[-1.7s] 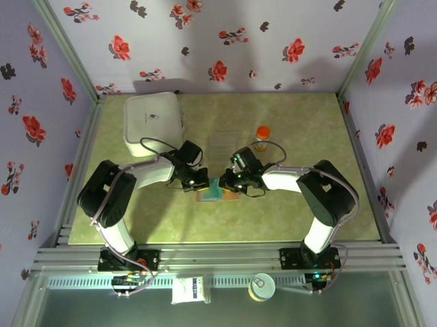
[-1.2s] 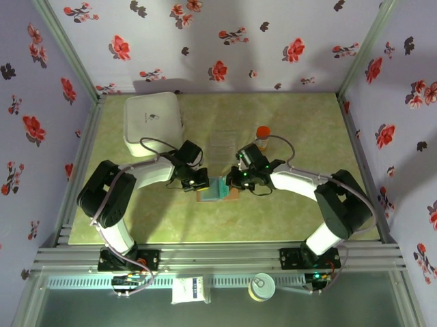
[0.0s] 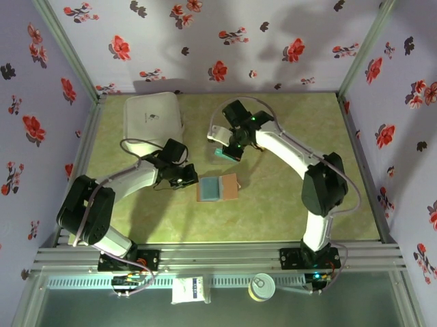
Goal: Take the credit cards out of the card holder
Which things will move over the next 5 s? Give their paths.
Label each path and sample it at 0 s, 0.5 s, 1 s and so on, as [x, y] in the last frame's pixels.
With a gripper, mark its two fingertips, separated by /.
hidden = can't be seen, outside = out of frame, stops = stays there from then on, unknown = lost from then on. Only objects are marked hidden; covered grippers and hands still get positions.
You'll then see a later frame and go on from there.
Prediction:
robot's left gripper: [196, 182]/[197, 181] [189, 179]/[190, 178] [187, 177]/[188, 177] [189, 173]/[190, 172] [189, 174]/[190, 173] [190, 173]/[191, 173] [194, 174]/[195, 173] [200, 176]/[201, 176] [199, 185]/[199, 185] stops
robot's right gripper: [227, 153]/[227, 152] [223, 142]/[223, 141] [223, 146]/[223, 146] [221, 152]/[222, 151] [221, 157]/[221, 156] [222, 159]/[223, 155] [222, 152]/[224, 147] [217, 165]/[222, 164] [212, 175]/[218, 176] [207, 179]/[215, 180] [207, 183]/[213, 185]

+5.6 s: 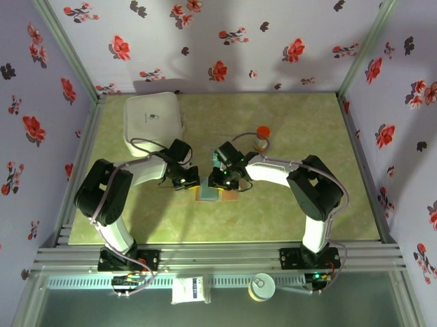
robot's left gripper: [198, 185]/[198, 185] [198, 185]/[198, 185] [198, 182]/[198, 182] [204, 179]/[209, 177] [207, 183]/[212, 182] [208, 186]/[212, 184] [206, 185]/[211, 183] [213, 184]/[217, 182] [223, 184]/[231, 181] [226, 183]/[235, 180] [214, 177]/[221, 174]
robot's right gripper: [211, 186]/[217, 187] [214, 186]/[218, 187] [217, 188]/[220, 189] [218, 188]/[221, 189] [218, 188]/[221, 189] [218, 188]/[221, 189] [218, 188]/[221, 189] [222, 186]/[227, 187] [236, 187]/[241, 188] [239, 187]/[243, 188] [225, 183]/[229, 184]

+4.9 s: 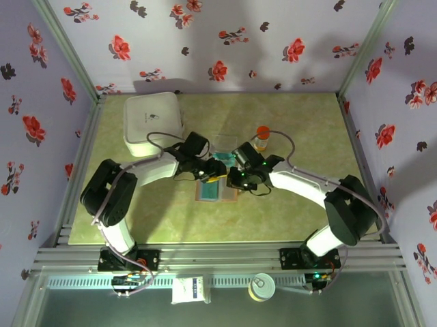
robot's left gripper: [219, 178]/[226, 175] [200, 184]/[206, 181] [199, 190]/[205, 187] [201, 190]/[206, 188] [202, 191]/[206, 189] [204, 187]/[206, 185] [203, 187]/[205, 186] [204, 186]/[205, 185] [204, 185]/[205, 185] [203, 185]/[204, 184] [201, 188]/[201, 188]
robot's right gripper: [230, 184]/[234, 185] [215, 183]/[219, 184] [213, 184]/[217, 186] [213, 183]/[217, 184] [214, 184]/[218, 185] [215, 183]/[219, 184] [215, 184]/[218, 185] [216, 185]/[218, 186] [216, 186]/[220, 187] [218, 185]/[222, 186] [219, 183]/[223, 184]

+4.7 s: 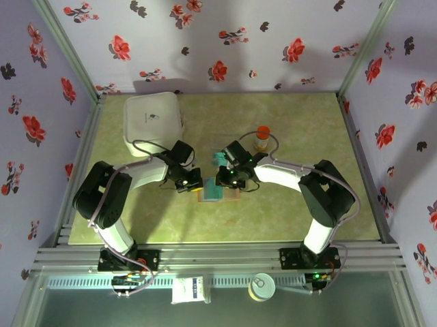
teal credit card: [215, 188] [215, 187] [215, 187] [215, 187] [215, 187] [215, 187] [219, 186] [224, 178] [227, 164] [226, 156] [224, 152]
robot's left gripper: [201, 187]/[202, 187] [202, 186]/[202, 186] [205, 180]/[205, 179] [210, 184]/[210, 184] [207, 187]/[207, 187] [207, 187]/[207, 187] [207, 186]/[207, 186] [206, 182]/[208, 182] [200, 182]/[202, 181] [197, 182]/[199, 181] [194, 183]/[196, 182]
robot's right gripper: [219, 183]/[222, 184] [220, 185]/[225, 186] [222, 186]/[227, 187] [221, 185]/[226, 187] [218, 184]/[221, 185] [218, 183]/[220, 184] [224, 183]/[225, 184] [227, 174]/[228, 174] [228, 159]/[229, 159] [225, 154]/[225, 153] [222, 148]/[222, 147]

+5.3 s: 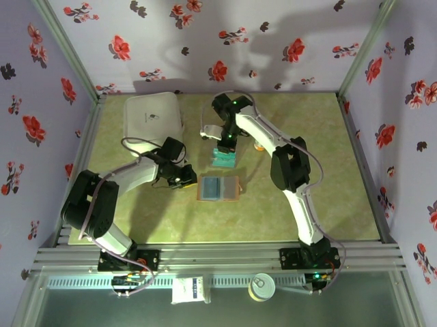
robot's right gripper: [223, 152]/[223, 152] [226, 154]/[226, 153] [227, 150]/[227, 150] [226, 150]/[226, 149] [226, 151]/[226, 151] [225, 149]/[226, 149] [219, 166]/[219, 166] [212, 175]/[215, 176] [209, 179]/[214, 181] [210, 183]/[214, 185] [214, 187]/[218, 189]

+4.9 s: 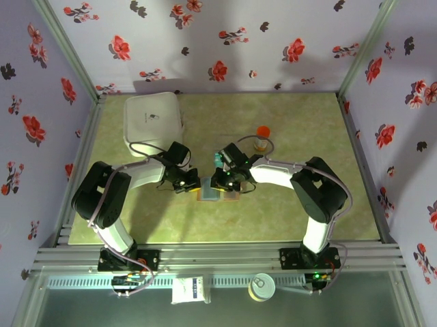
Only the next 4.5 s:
robot's left gripper: [199, 188]/[200, 188] [199, 188]/[200, 188] [200, 183]/[201, 183] [206, 184]/[210, 182] [207, 184]/[210, 183] [210, 183]/[214, 182] [221, 181]/[227, 178] [228, 179]/[235, 176] [218, 178]/[224, 175] [207, 181]/[210, 180]
robot's right gripper: [213, 187]/[217, 188] [217, 188]/[220, 189] [218, 188]/[221, 189] [218, 188]/[221, 189] [218, 188]/[221, 189] [222, 180]/[225, 180] [232, 179]/[236, 180] [236, 176]/[241, 178] [230, 181]/[234, 182] [219, 181]/[223, 182]

